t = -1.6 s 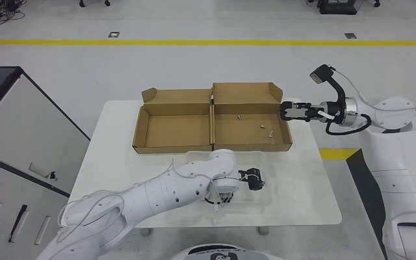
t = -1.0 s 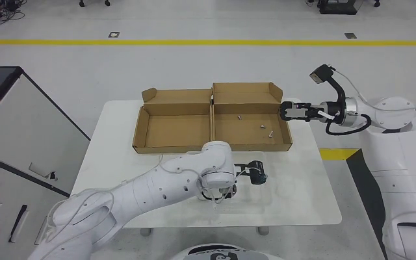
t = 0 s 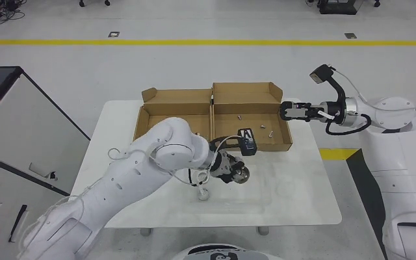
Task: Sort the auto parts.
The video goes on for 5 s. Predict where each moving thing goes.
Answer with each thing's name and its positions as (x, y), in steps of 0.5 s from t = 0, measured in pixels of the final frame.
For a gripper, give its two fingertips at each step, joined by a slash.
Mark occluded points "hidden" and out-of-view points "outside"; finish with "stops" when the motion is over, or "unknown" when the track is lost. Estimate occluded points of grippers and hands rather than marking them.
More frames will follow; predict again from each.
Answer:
metal flange hub: (240, 174) (234, 167) (224, 158) (206, 145) (186, 133) (162, 118) (119, 97) (143, 99) (144, 103) (145, 106) (176, 116)
robot's left gripper: (239, 170)/(241, 176) (234, 162)/(235, 169) (224, 149)/(222, 157) (214, 140)/(210, 150) (209, 135)/(203, 146) (167, 111)/(154, 122) (114, 84)/(95, 94) (158, 93)/(146, 103) (166, 102)/(155, 112) (133, 88)/(117, 99) (180, 107)/(171, 118)

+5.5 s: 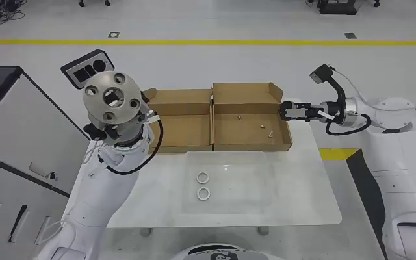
metal flange hub: (112, 98) (107, 96) (173, 83) (205, 83) (213, 92) (208, 102) (205, 109) (200, 117) (196, 124) (195, 127) (194, 129)
robot's left gripper: (124, 89)/(106, 100) (119, 88)/(101, 99) (176, 78)/(168, 84) (206, 82)/(206, 86) (211, 89)/(214, 92) (204, 98)/(208, 101) (202, 107)/(206, 110) (196, 114)/(200, 117) (192, 121)/(196, 123) (189, 122)/(199, 128) (181, 98)/(205, 115)

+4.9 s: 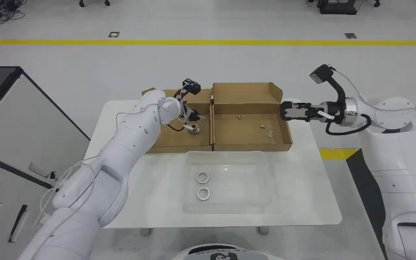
silver metal ring: (203, 177) (203, 177) (203, 177) hidden hidden hidden (203, 179) (207, 181) (210, 183) (213, 186) (213, 186)
robot's left gripper: (181, 105)/(205, 121) (192, 98)/(208, 129) (202, 135)/(212, 174) (204, 143)/(213, 183) (209, 154)/(212, 194) (207, 165)/(207, 188) (203, 162)/(203, 185) (202, 162)/(203, 180) (209, 168)/(209, 185) (214, 172)/(213, 189) (213, 180)/(213, 181)

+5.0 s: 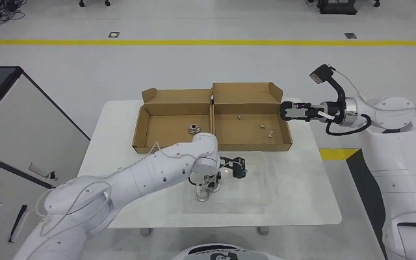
silver metal ring: (213, 186) (223, 179) (233, 169) (233, 152) (221, 130) (213, 122) (171, 101) (151, 97) (135, 96) (127, 95) (129, 93)
robot's left gripper: (213, 180)/(213, 181) (224, 171)/(224, 172) (228, 169)/(228, 169) (245, 138)/(245, 138) (226, 116)/(226, 116) (223, 113)/(223, 113) (184, 87)/(184, 88) (170, 79)/(170, 80) (191, 95)/(191, 96) (107, 68)/(106, 69) (189, 94)/(189, 95)

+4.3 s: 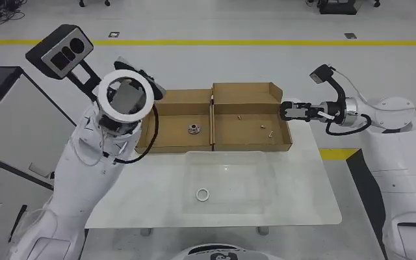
silver metal ring: (126, 96) (128, 94) (130, 92) (140, 89) (177, 77) (207, 82) (207, 102) (193, 111) (185, 116) (181, 122) (177, 125)
robot's left gripper: (145, 78)/(144, 79) (171, 90)/(171, 91) (169, 84)/(168, 84) (148, 75)/(148, 75) (182, 55)/(182, 55) (211, 76)/(211, 76) (207, 96)/(207, 97) (189, 106)/(189, 106) (185, 111)/(185, 111) (178, 121)/(178, 121) (173, 123)/(173, 123)

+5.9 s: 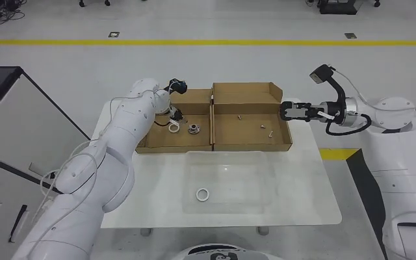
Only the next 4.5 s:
robot's left gripper: (161, 107)/(186, 122) (180, 101)/(199, 124) (187, 126)/(204, 160) (199, 141)/(211, 178) (208, 158)/(216, 198) (206, 161)/(210, 199) (202, 169)/(204, 192) (202, 176)/(203, 194) (204, 181)/(205, 197) (205, 180)/(206, 197)

